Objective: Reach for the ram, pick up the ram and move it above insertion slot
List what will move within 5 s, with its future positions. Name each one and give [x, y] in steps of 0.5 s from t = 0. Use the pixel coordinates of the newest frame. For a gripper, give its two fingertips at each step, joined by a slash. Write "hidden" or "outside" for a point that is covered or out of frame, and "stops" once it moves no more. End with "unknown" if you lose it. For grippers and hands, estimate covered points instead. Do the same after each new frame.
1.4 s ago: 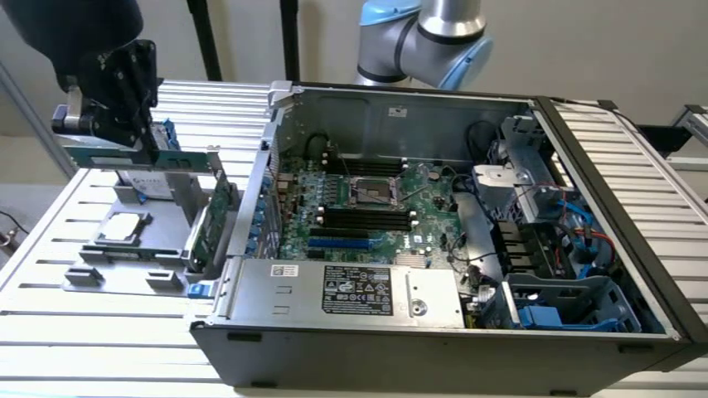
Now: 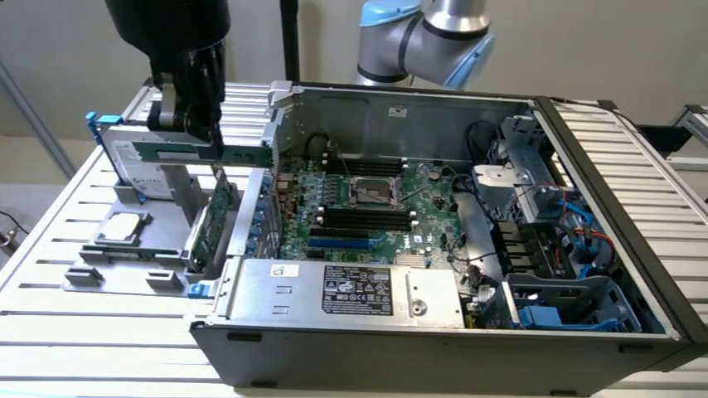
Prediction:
green RAM stick: [202, 155] [225, 155] [247, 155] [269, 155] [285, 149] [300, 143] [313, 137] [326, 132] [340, 126] [345, 126] [350, 125]
gripper: [218, 153]/[217, 155] [241, 153]/[241, 155] [264, 153]/[264, 156] [285, 153]/[284, 156] [300, 149]/[300, 151] [314, 143]/[314, 145] [326, 136]/[326, 139] [338, 130]/[338, 132] [351, 126]/[351, 128] [363, 124]/[363, 126] [372, 123]/[372, 125]

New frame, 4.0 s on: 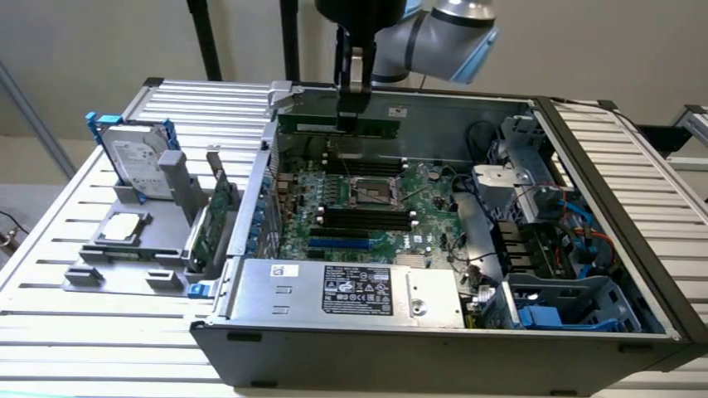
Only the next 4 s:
green RAM stick: [340, 126] [345, 126] [350, 125] [355, 124] [361, 124] [364, 124] [367, 124] stops
gripper: [351, 126]/[351, 128] [363, 124]/[363, 126] [372, 123]/[372, 125] [374, 123]/[374, 125] [375, 124]/[375, 126] [375, 124]/[376, 126] [378, 124]/[378, 126] stops

